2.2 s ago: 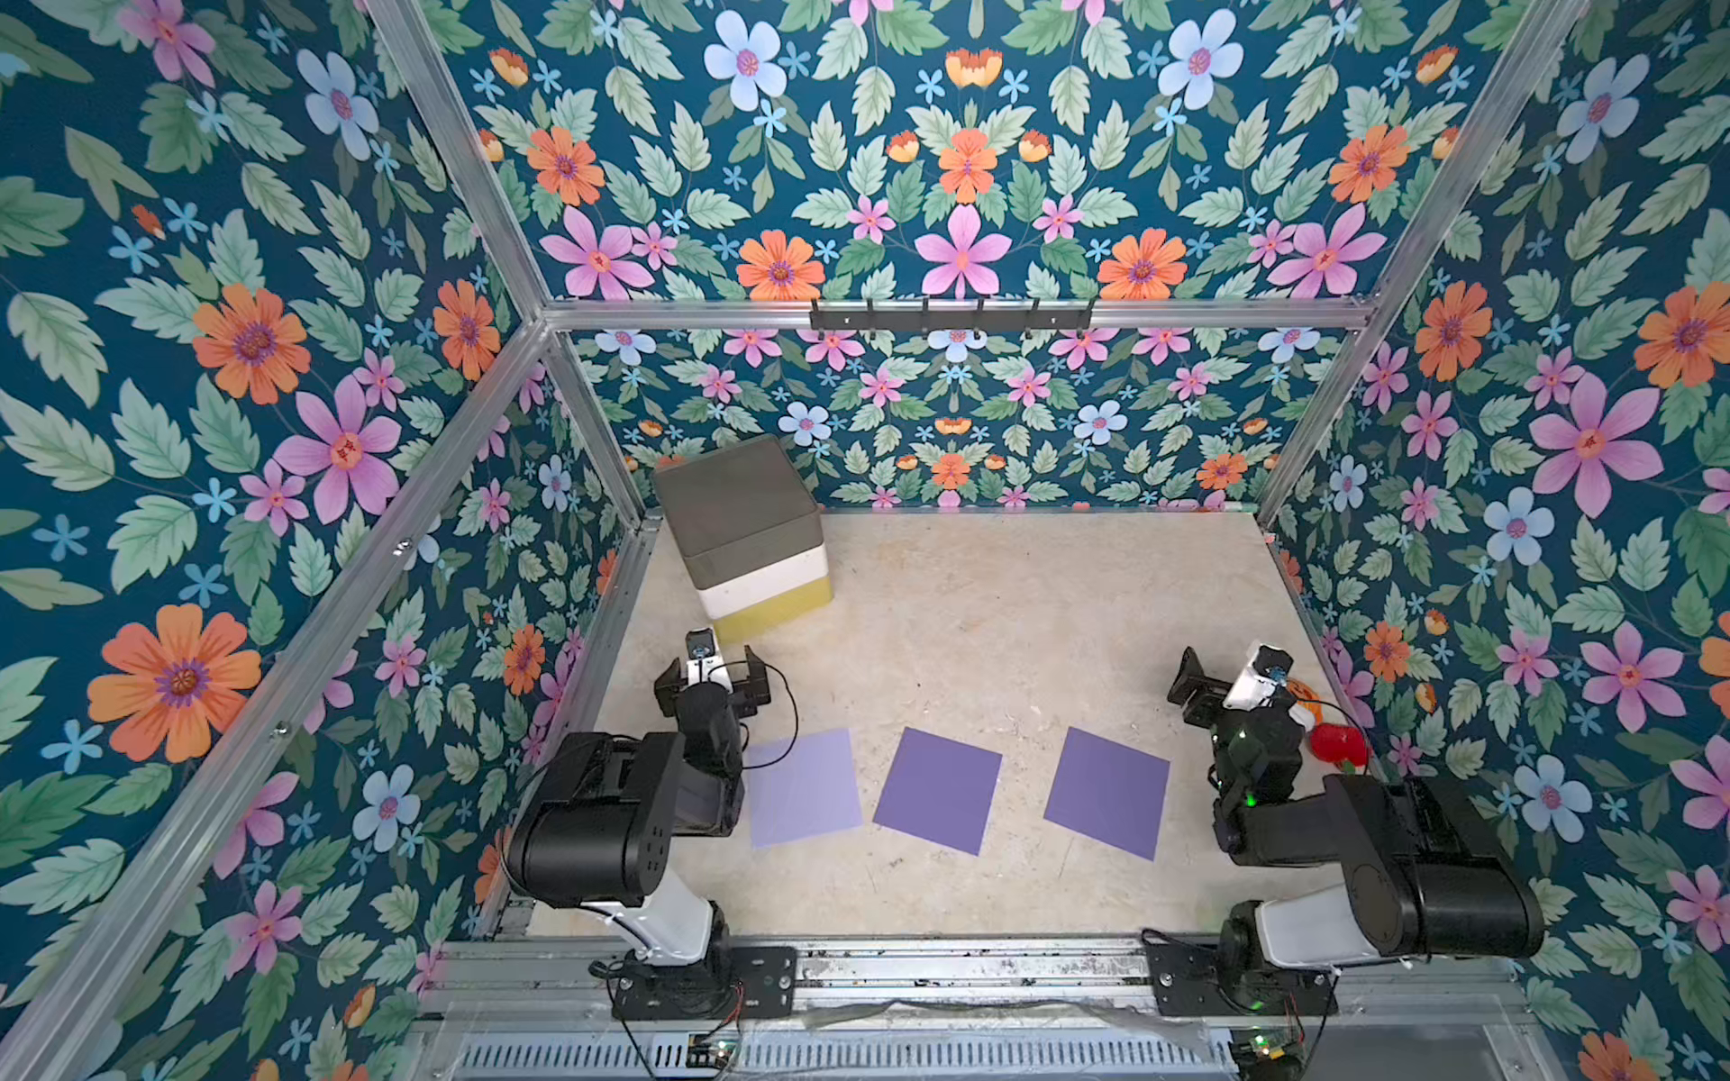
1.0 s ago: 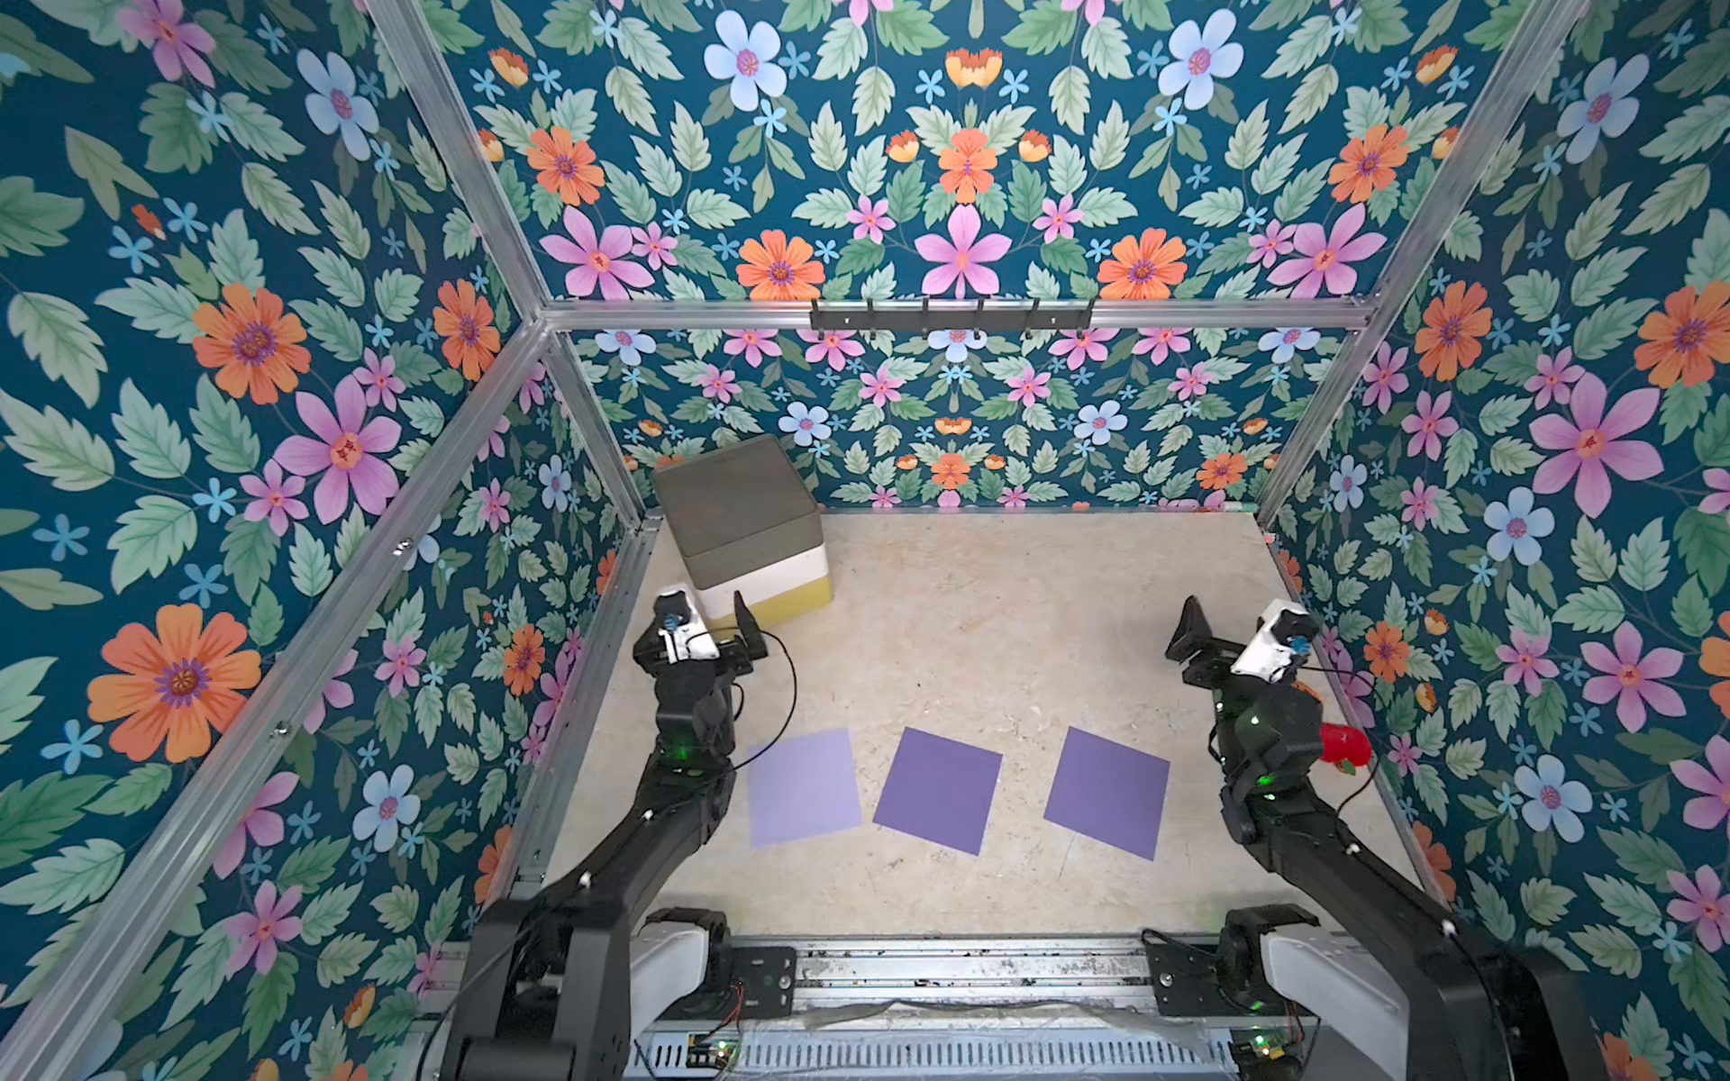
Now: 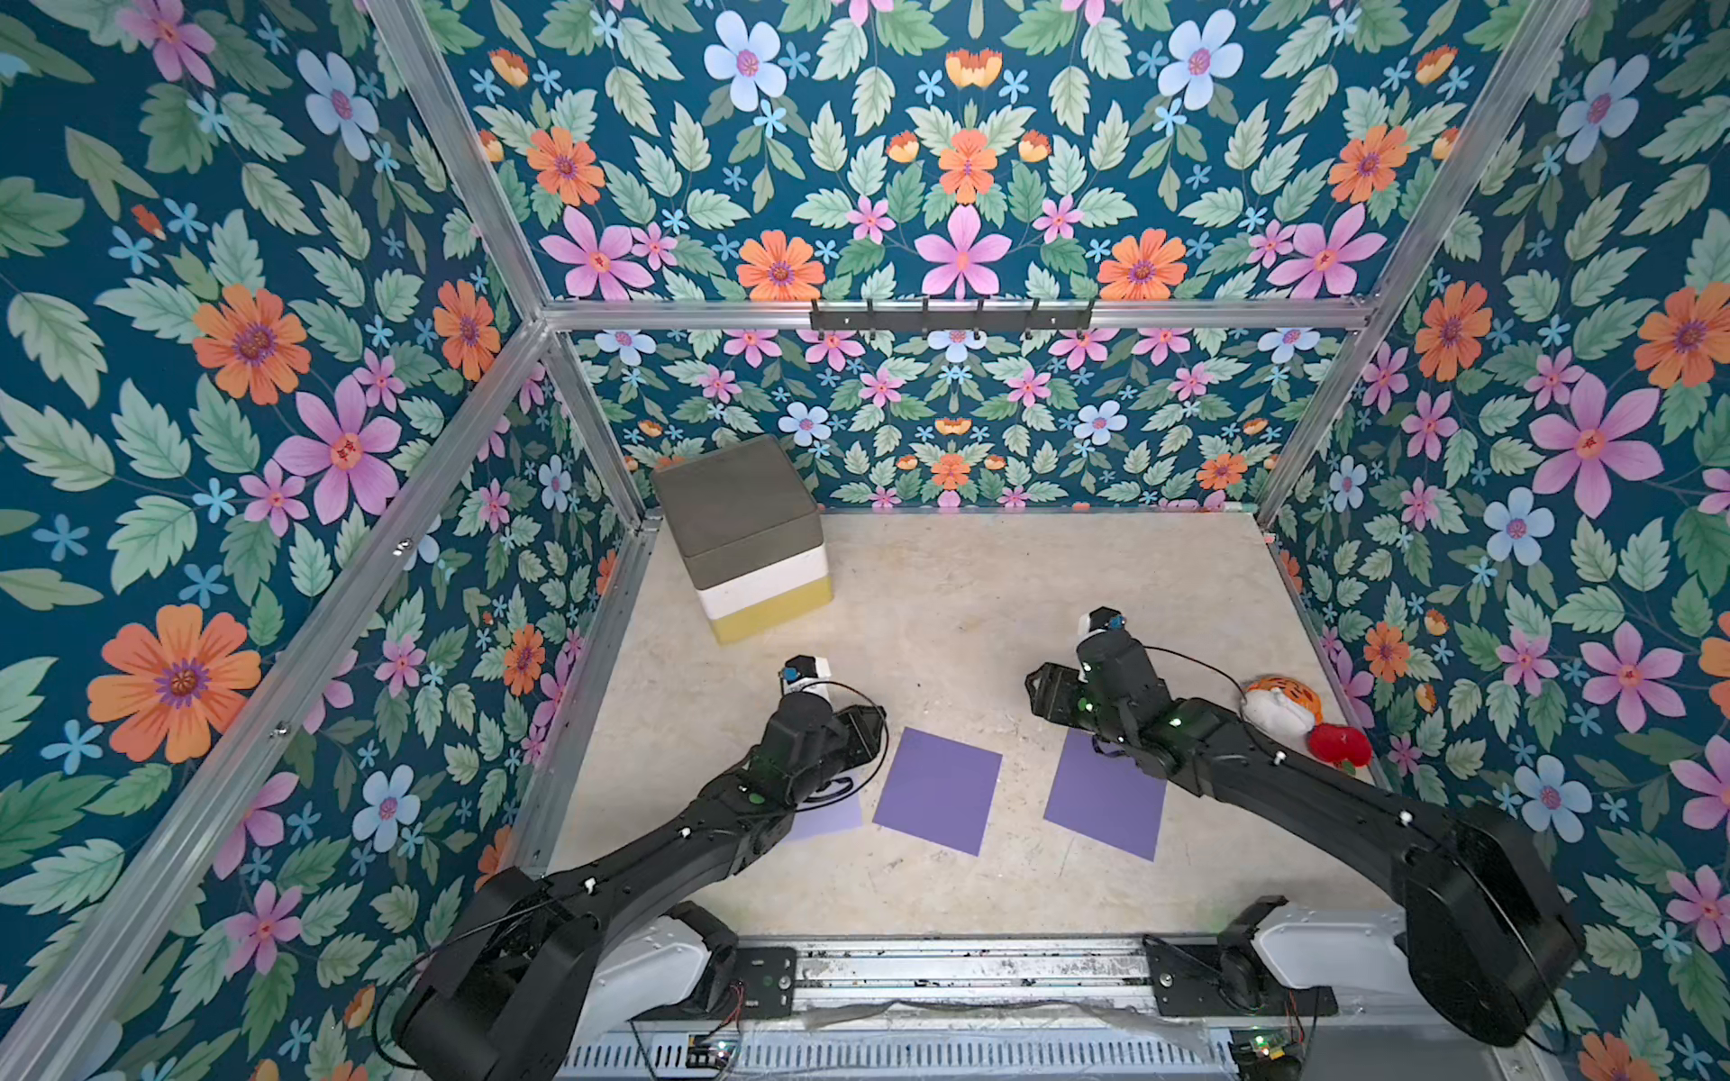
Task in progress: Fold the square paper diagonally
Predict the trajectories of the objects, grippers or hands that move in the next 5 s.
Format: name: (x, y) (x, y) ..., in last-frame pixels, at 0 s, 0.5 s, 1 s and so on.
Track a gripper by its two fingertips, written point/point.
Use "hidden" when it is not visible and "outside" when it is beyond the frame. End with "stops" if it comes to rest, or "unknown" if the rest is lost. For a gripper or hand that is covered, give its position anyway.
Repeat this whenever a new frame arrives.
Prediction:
left gripper: (881, 713)/(881, 730) (901, 763)/(896, 782) (903, 789)/(898, 803) (903, 799)/(898, 810) stops
right gripper: (1030, 678)/(1035, 705) (989, 709)/(991, 731) (984, 733)/(989, 750) (984, 742)/(989, 758) (982, 745)/(988, 761) (980, 747)/(986, 762) (978, 749)/(984, 762) (973, 749)/(978, 762) (973, 735)/(978, 754) stops

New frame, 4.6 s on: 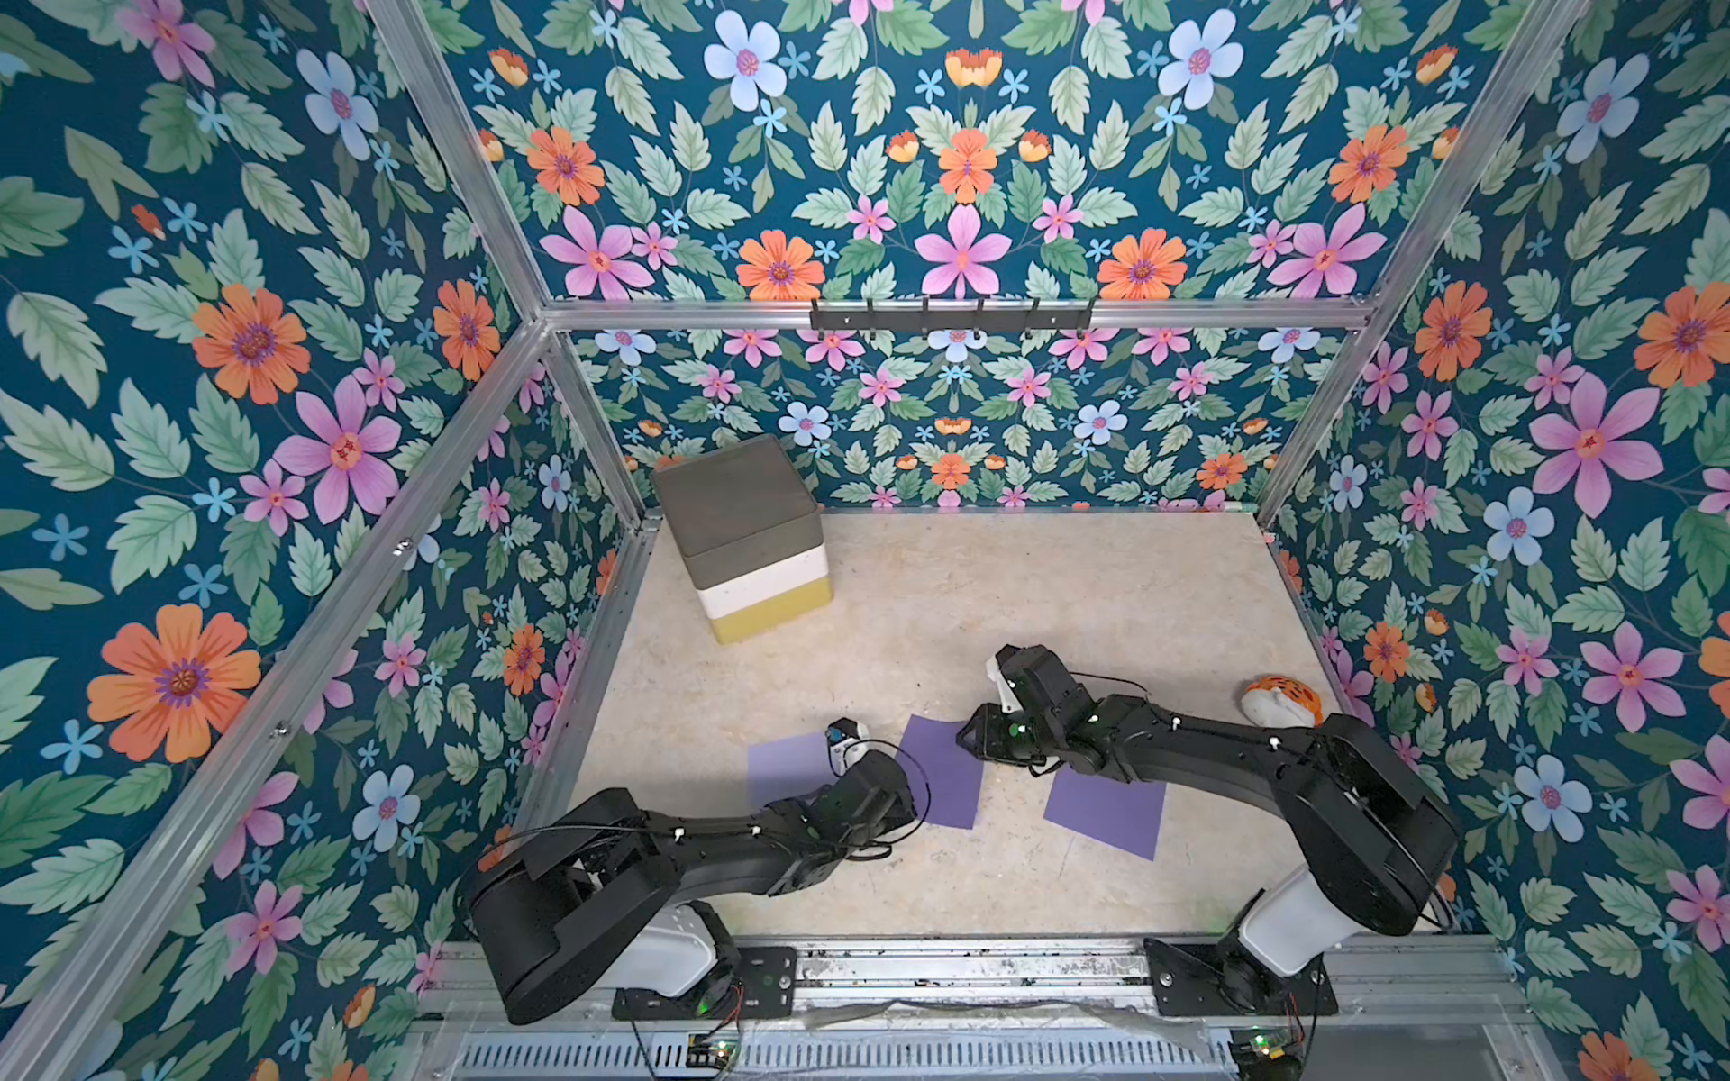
dark purple square paper: (938, 770) (943, 770) (946, 770) (970, 770) (981, 765) stops
left gripper: (911, 800)/(905, 811) (914, 800)/(909, 811) (914, 800)/(908, 811) (916, 770)/(914, 784) (922, 749)/(919, 762) stops
right gripper: (957, 735)/(965, 746) (970, 734)/(977, 746) (981, 732)/(987, 746) (1011, 749)/(1014, 765) (1019, 754)/(1022, 768) (1019, 754)/(1022, 768) (1020, 753)/(1023, 766) (1025, 749)/(1028, 762) stops

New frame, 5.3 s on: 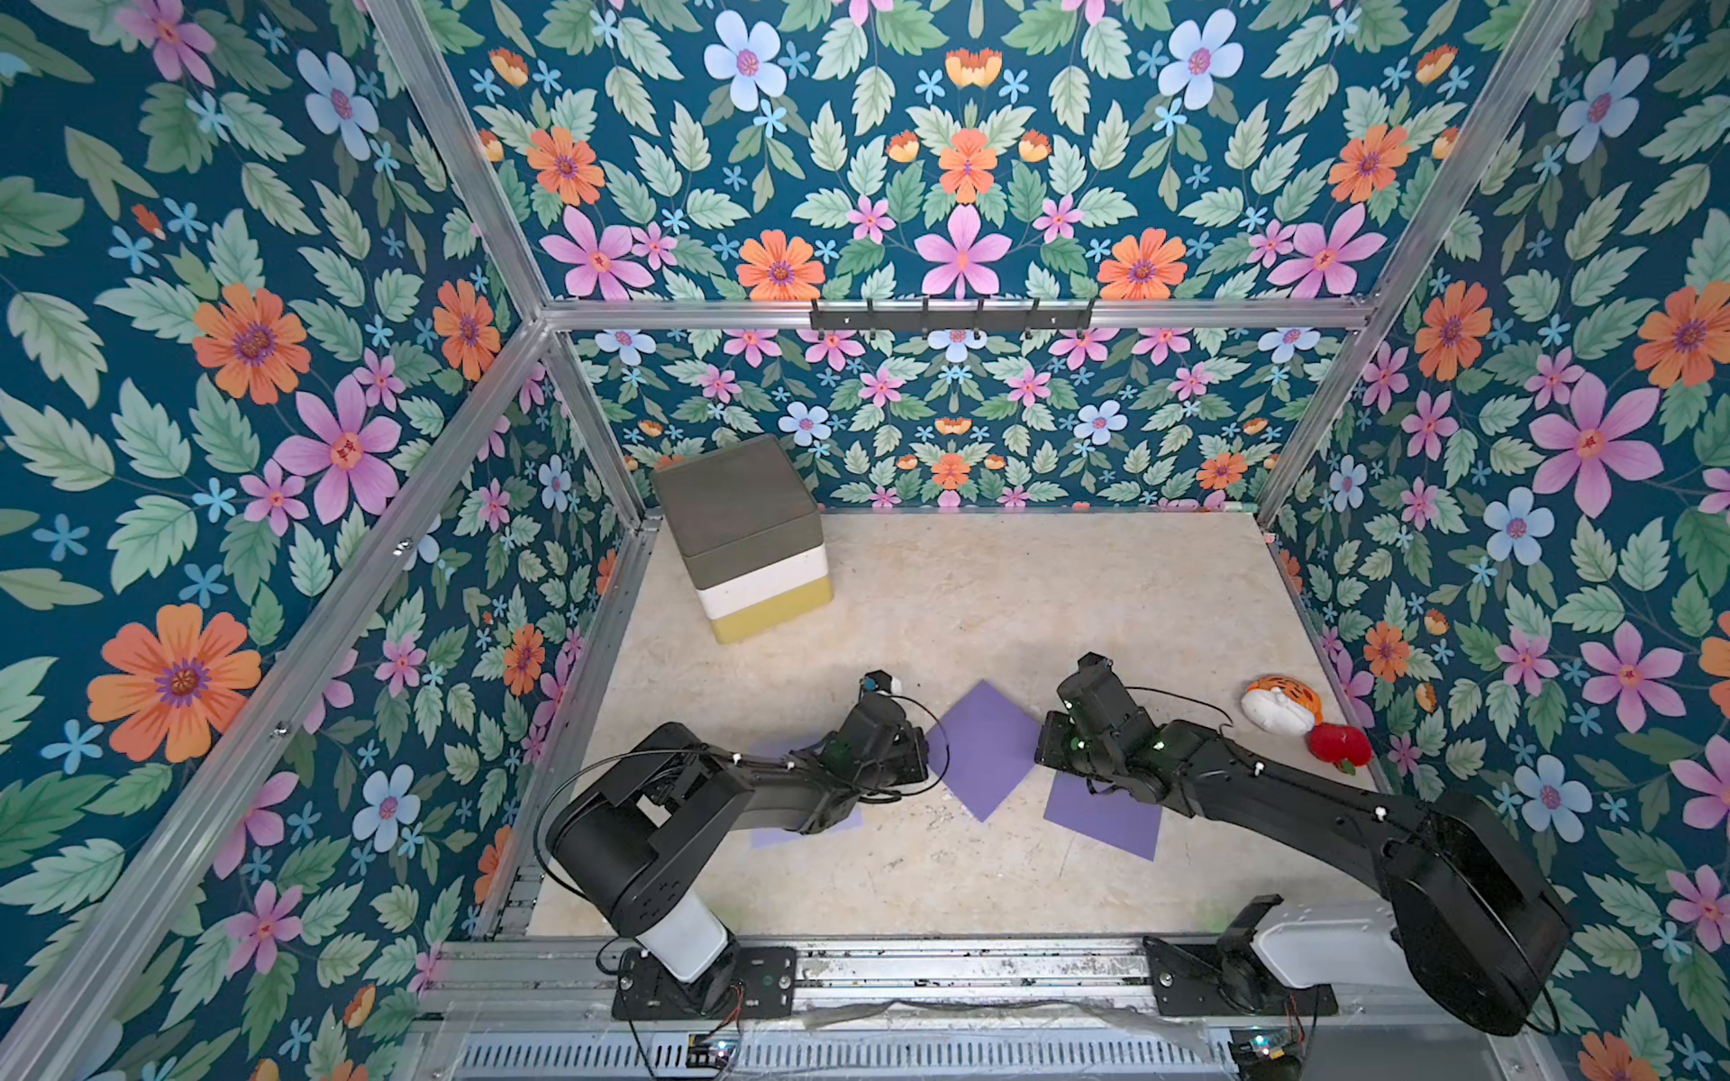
right gripper: (1038, 743)/(1041, 757) (1011, 732)/(1016, 743) (957, 730)/(962, 738) (951, 743)/(956, 751) (945, 746)/(950, 754) stops

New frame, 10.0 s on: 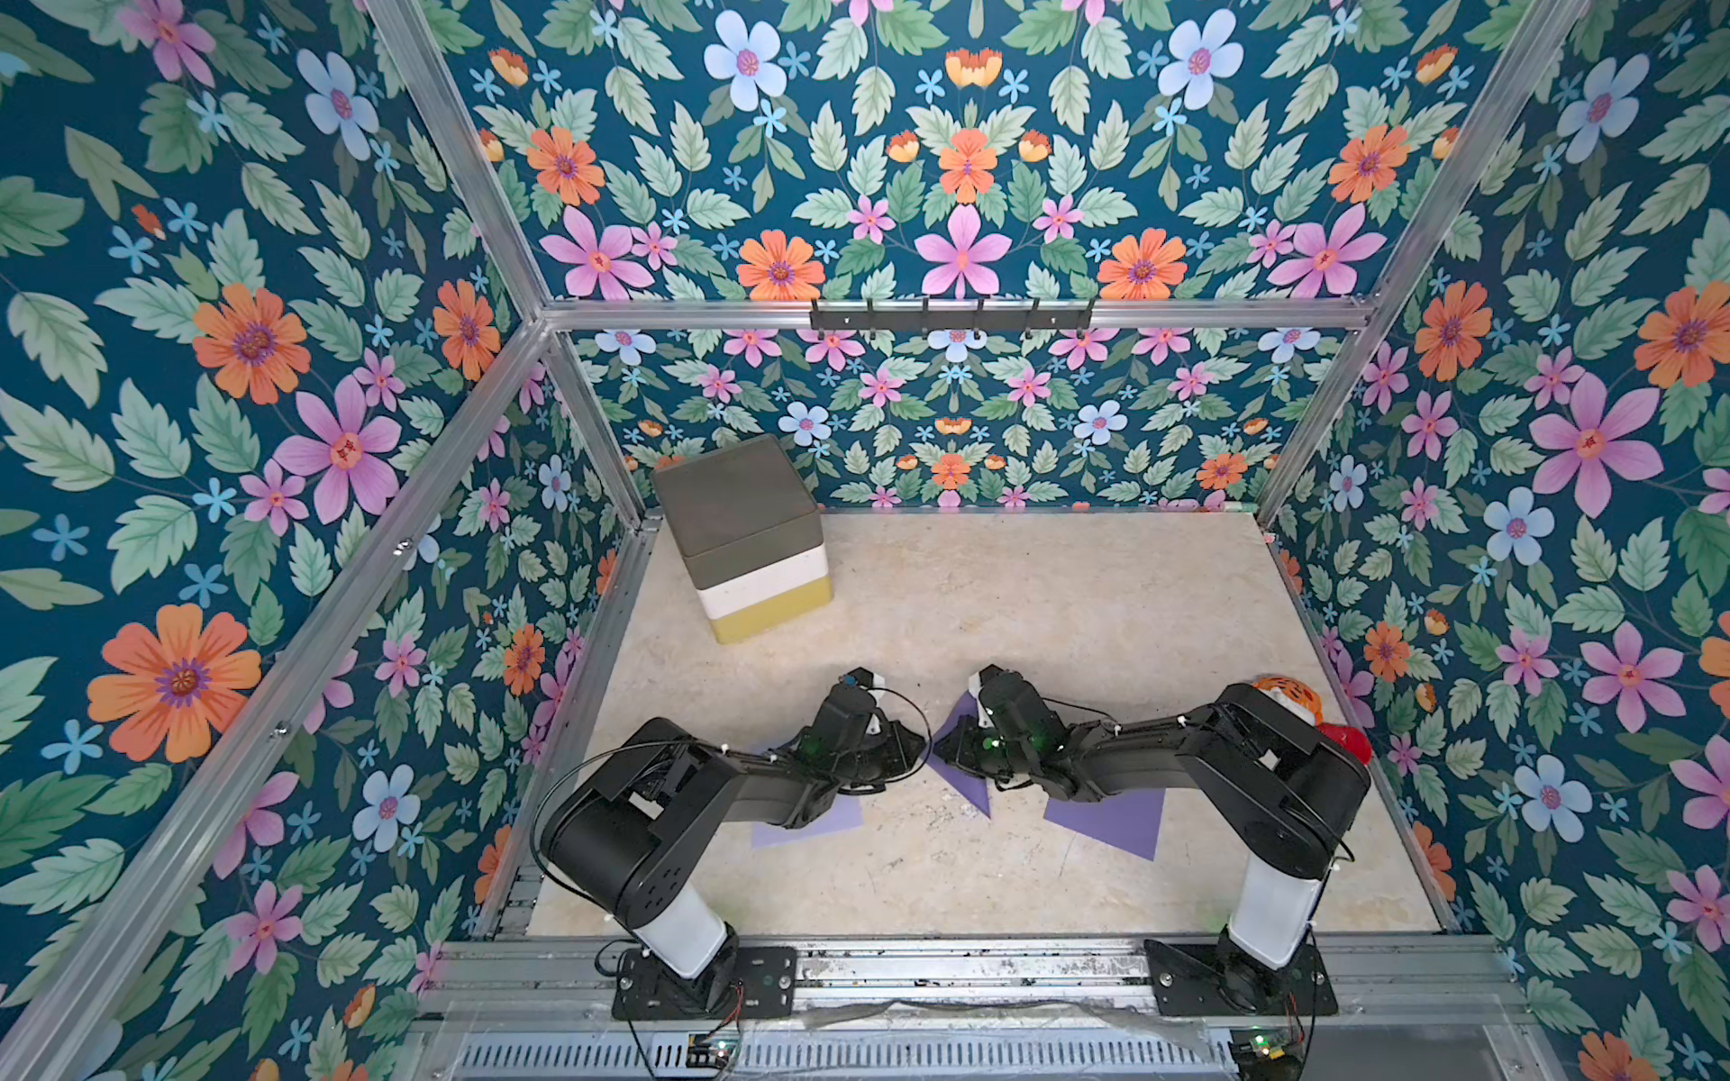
right gripper: (933, 743)/(938, 751) (934, 743)/(940, 751) (935, 743)/(941, 751) (935, 742)/(941, 750) (938, 734)/(944, 744) (947, 729)/(953, 740) (959, 728)/(964, 740) (970, 727)/(976, 740) (962, 727)/(968, 740) stops

